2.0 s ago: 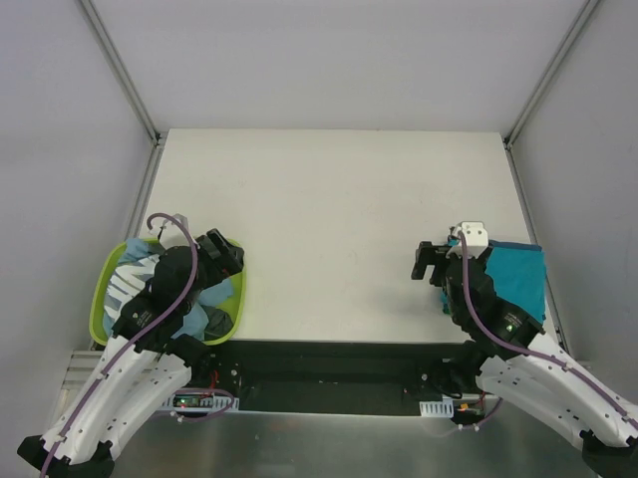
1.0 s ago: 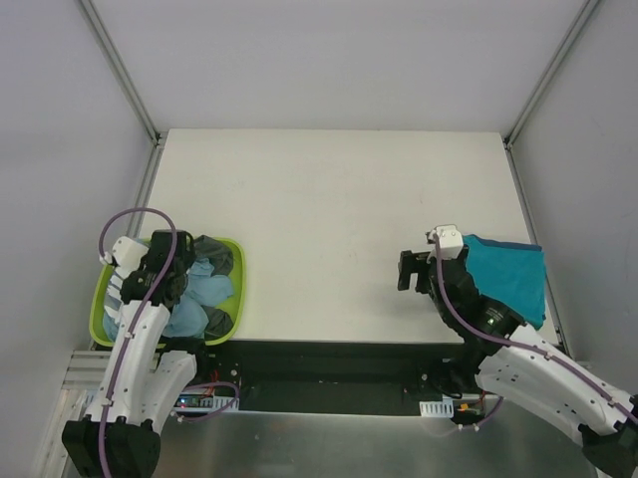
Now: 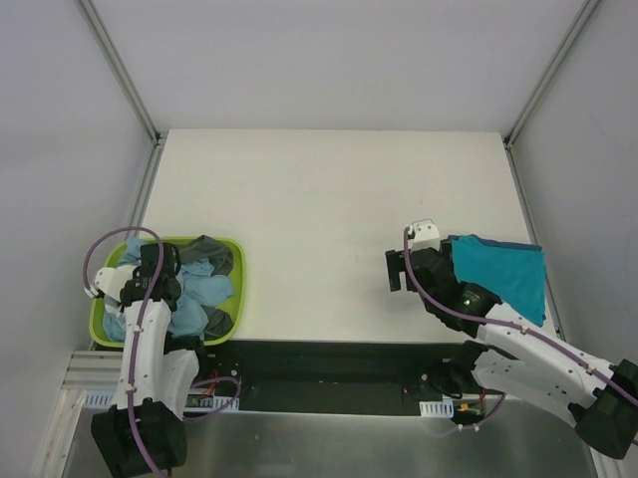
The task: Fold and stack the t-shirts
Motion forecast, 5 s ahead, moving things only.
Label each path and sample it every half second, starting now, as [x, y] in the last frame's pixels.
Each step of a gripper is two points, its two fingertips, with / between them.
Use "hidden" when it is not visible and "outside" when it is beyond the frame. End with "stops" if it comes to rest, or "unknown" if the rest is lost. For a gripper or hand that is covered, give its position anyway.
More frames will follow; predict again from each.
light blue t-shirt: [165, 290] [162, 273] [245, 211] [311, 166] [301, 205] [298, 215] [295, 214] [294, 213] [293, 209] [292, 204] [292, 203]
robot's left gripper: [147, 308]/[148, 307] [107, 229]/[107, 228] [146, 101]/[147, 100] [303, 71]/[304, 71] [252, 133]/[275, 121] [274, 183]/[305, 178] [290, 276]/[320, 277] [301, 284]/[309, 284] [290, 272]/[291, 272] [261, 241]/[262, 241] [254, 244]/[255, 244]
robot's right gripper: [394, 268]/[430, 260] [398, 260]/[434, 253] [407, 248]/[446, 244] [418, 245]/[457, 245] [427, 251]/[466, 253] [409, 240]/[446, 241] [405, 244]/[440, 247] [408, 249]/[444, 252] [400, 241]/[434, 244] [375, 202]/[403, 206] [366, 209]/[388, 213]

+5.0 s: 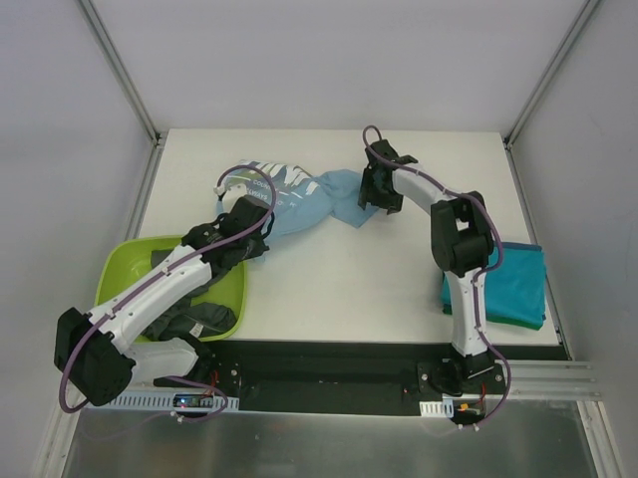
light blue t-shirt: [292, 203] [292, 203] [301, 202] [340, 191] [344, 206] [387, 236] [362, 254] stops
robot's left gripper: [254, 244]/[255, 244] [250, 245]/[251, 245] [242, 231]/[243, 231] [200, 149]/[201, 149] [169, 134]/[170, 135] [208, 112]/[209, 112] [244, 152]/[274, 155] [247, 150]/[279, 152] [262, 179]/[293, 177] [263, 209]/[292, 206] [258, 214]/[288, 212]
robot's right gripper: [366, 209]/[387, 212] [364, 204]/[374, 205] [382, 207]/[382, 207] [478, 119]/[478, 119] [627, 115]/[627, 115] [608, 71]/[608, 71] [440, 130]/[446, 130] [414, 146]/[447, 146] [401, 164]/[432, 169] [388, 172]/[415, 182] [386, 172]/[412, 184]

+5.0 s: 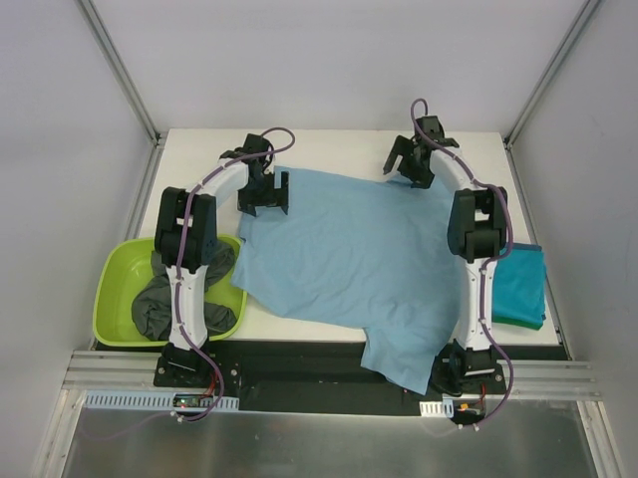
light blue t-shirt: [361, 255] [357, 250] [357, 250] [357, 248] [357, 243] [358, 233] [361, 217] stops
robot's left gripper: [258, 214]/[287, 212] [256, 215]/[286, 213] [257, 214]/[287, 213] [262, 208]/[291, 205] [262, 202]/[290, 198] [262, 187]/[289, 181] [261, 177]/[287, 172] [258, 178]/[290, 177] [276, 226]/[293, 228] [277, 238]/[289, 240] [278, 240]/[287, 242]
robot's right gripper: [386, 173]/[412, 185] [376, 138]/[397, 154] [364, 147]/[389, 156] [398, 194]/[428, 201] [399, 192]/[426, 203] [404, 172]/[427, 186] [408, 149]/[429, 163] [419, 155]/[449, 165] [427, 247]/[461, 256] [425, 260]/[459, 267] [425, 261]/[459, 268]

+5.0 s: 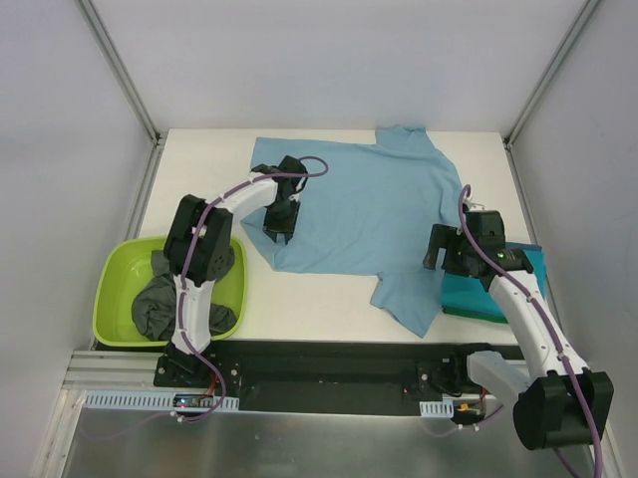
light blue t-shirt: [361, 217] [361, 217] [361, 217] [361, 217] [361, 217] [361, 217] [359, 209] [355, 197] [352, 190] [350, 187] [348, 186]
robot's left gripper: [278, 240]/[287, 242] [282, 244]/[283, 244] [271, 239]/[272, 240] [260, 240]/[260, 240] [257, 237]/[258, 237] [257, 237]/[257, 237] [246, 231]/[247, 230] [237, 218]/[238, 217] [237, 206]/[238, 205] [238, 199]/[239, 199] [227, 200]/[254, 184]
robot's right gripper: [425, 261]/[459, 268] [425, 263]/[459, 270] [418, 269]/[453, 273] [393, 320]/[424, 313] [401, 327]/[420, 324] [410, 324]/[417, 323] [417, 297]/[417, 297] [435, 244]/[435, 244] [434, 205]/[434, 205] [417, 175]/[418, 175] [401, 165]/[430, 155]

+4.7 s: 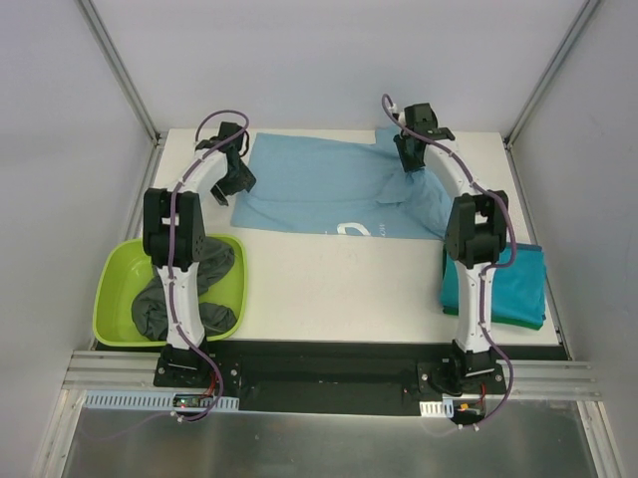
light blue t-shirt: [348, 186] [348, 186] [348, 186] [345, 183] [345, 190] [341, 198] [338, 199] [338, 199] [338, 199] [338, 199] [336, 195]
robot's left gripper: [227, 203]/[246, 191] [240, 197]/[267, 181] [246, 209]/[273, 194] [243, 210]/[269, 195] [236, 219]/[261, 201] [227, 232]/[254, 214] [227, 221]/[254, 205] [226, 224]/[254, 208] [223, 225]/[251, 210] [233, 219]/[260, 203] [233, 221]/[257, 202]
robot's right gripper: [410, 168]/[417, 165] [398, 181]/[429, 178] [375, 202]/[402, 211] [364, 183]/[390, 191] [380, 215]/[407, 223] [378, 230]/[406, 236] [362, 206]/[390, 211] [355, 204]/[382, 210] [310, 172]/[335, 174] [389, 211]/[419, 217] [400, 214]/[428, 223]

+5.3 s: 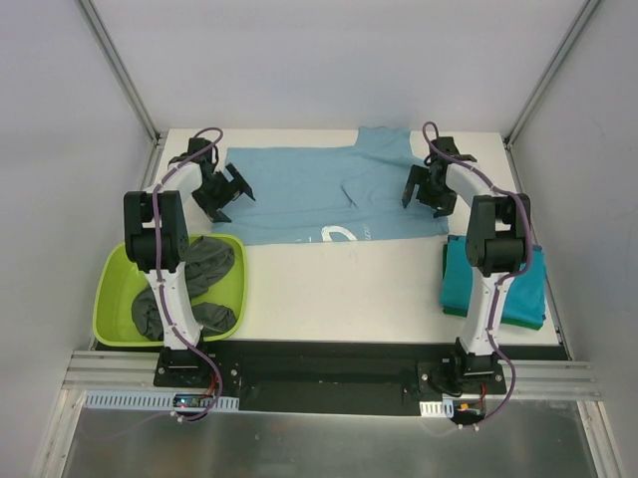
light blue t-shirt: [334, 190] [331, 192] [330, 193] [326, 200] [322, 208] stops
robot's left gripper: [229, 220]/[252, 200] [227, 219]/[251, 200] [227, 219]/[251, 201] [220, 223]/[245, 205] [215, 230]/[240, 212] [210, 216]/[236, 197] [210, 158]/[236, 143] [211, 167]/[235, 152] [222, 162]/[239, 146] [228, 160]/[233, 156] [230, 160]/[230, 160]
robot's right gripper: [408, 206]/[436, 215] [407, 194]/[439, 199] [374, 228]/[404, 229] [366, 248]/[397, 250] [370, 253]/[401, 255] [380, 198]/[411, 204] [376, 147]/[404, 154] [377, 148]/[402, 157] [369, 147]/[391, 158] [367, 152]/[380, 160] [373, 148]/[389, 157]

